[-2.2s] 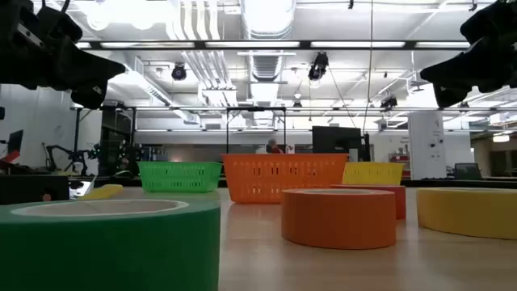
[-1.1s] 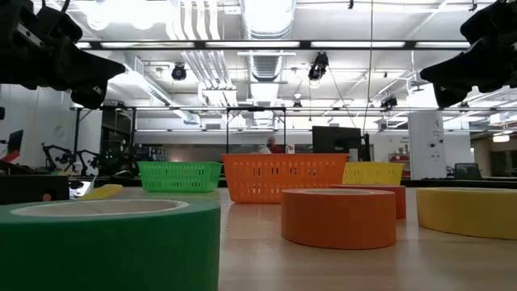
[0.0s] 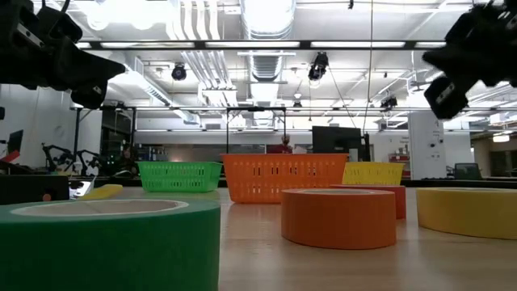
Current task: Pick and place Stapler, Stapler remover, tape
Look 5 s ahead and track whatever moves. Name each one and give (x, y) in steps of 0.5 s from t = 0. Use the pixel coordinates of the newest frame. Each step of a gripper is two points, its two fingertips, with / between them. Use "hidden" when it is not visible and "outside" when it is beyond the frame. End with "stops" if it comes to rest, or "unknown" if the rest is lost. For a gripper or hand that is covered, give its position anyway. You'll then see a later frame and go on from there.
yellow tape roll: (480, 213) (480, 213) (480, 213) (480, 213) (480, 213) (475, 210) (439, 179) (384, 129) (352, 116) (357, 148) (361, 157)
robot's right gripper: (422, 61)/(422, 61) (425, 81)/(423, 85) (444, 152)/(432, 164) (428, 165)/(417, 171) (452, 199)/(437, 197) (449, 204)/(440, 202) (433, 180)/(430, 181) (374, 110)/(373, 111) (352, 121)/(353, 121) (356, 147)/(358, 147) (371, 160)/(373, 159)

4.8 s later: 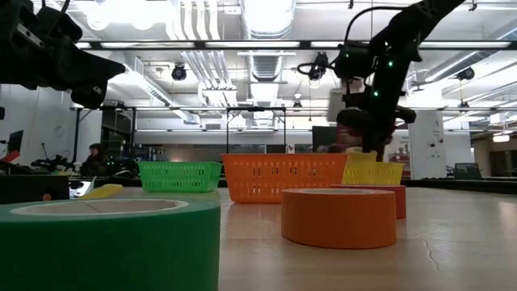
robot's right gripper: (366, 154)/(368, 154) (376, 164)/(379, 164) (374, 166)/(377, 166) (377, 173)/(380, 172) (371, 172)/(380, 170) (349, 159)/(359, 157) (327, 142)/(334, 142) (343, 129)/(344, 136) (371, 161)/(372, 168) (350, 181)/(352, 184) (366, 165)/(365, 169)

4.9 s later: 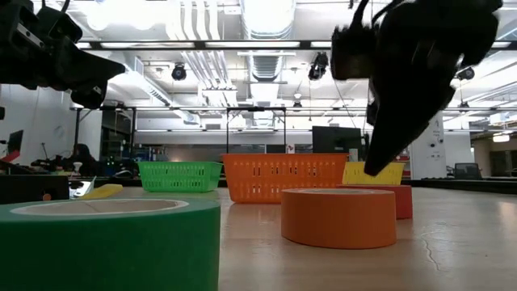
red tape roll: (374, 202) (374, 202) (374, 202) (376, 201) (381, 197) (368, 109) (359, 95) (372, 133) (377, 154) hidden hidden
robot's right gripper: (367, 170)/(366, 173) (370, 175)/(371, 176) (377, 186)/(378, 187) (376, 201)/(378, 201) (372, 193)/(373, 193) (358, 114)/(359, 115) (362, 92)/(364, 92) (376, 129)/(378, 128) (380, 148)/(381, 147) (372, 161)/(374, 160) (375, 170)/(377, 168)

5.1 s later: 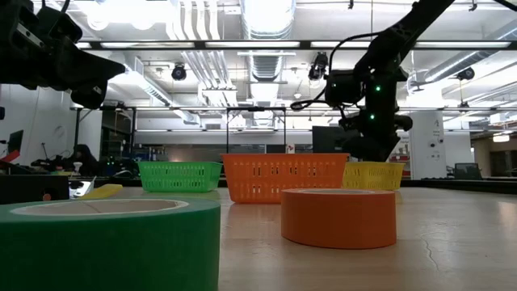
robot's right gripper: (375, 170)/(378, 167) (368, 160)/(376, 153) (354, 140)/(364, 135) (343, 134)/(352, 132) (328, 104)/(331, 113) (333, 6)/(321, 39) (346, 47)/(312, 84) (361, 166)/(312, 176) (368, 188)/(323, 189) (385, 215)/(341, 209) (366, 217)/(353, 215)

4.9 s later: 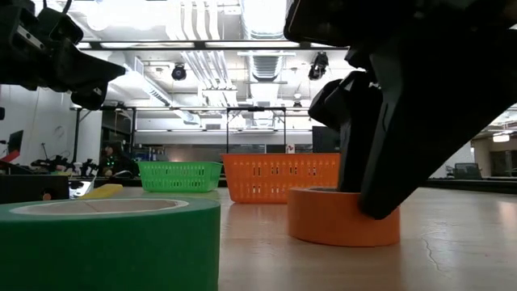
orange tape roll: (344, 217) (351, 213) (345, 129) (348, 131) (351, 134) (355, 139) (359, 157) hidden hidden hidden hidden
robot's right gripper: (369, 217)/(348, 213) (362, 207)/(354, 206) (351, 124)/(346, 125) (336, 111)/(335, 110) (340, 120)/(341, 118) (345, 139)/(347, 139) (345, 158)/(347, 157) (346, 171)/(350, 169) (334, 165)/(342, 163) (322, 144)/(329, 142) (300, 86)/(300, 96)

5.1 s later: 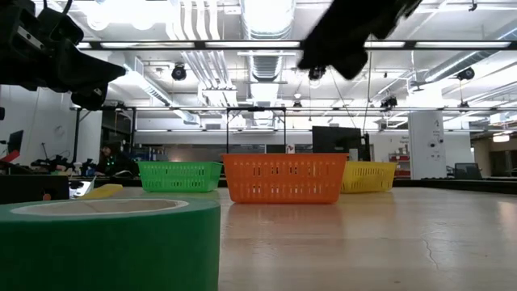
green tape roll: (100, 251) (100, 251) (100, 251) (100, 251) (102, 252) (127, 230) (214, 115) (287, 84) (330, 124) hidden hidden
robot's right gripper: (300, 57)/(297, 71) (262, 74)/(256, 91) (175, 107)/(173, 136) (137, 158)/(146, 173) (134, 199)/(142, 202) (128, 225)/(133, 225) (197, 95)/(197, 98) (286, 69)/(287, 69) (337, 126)/(339, 126) (344, 146)/(346, 144) (343, 151)/(347, 149)

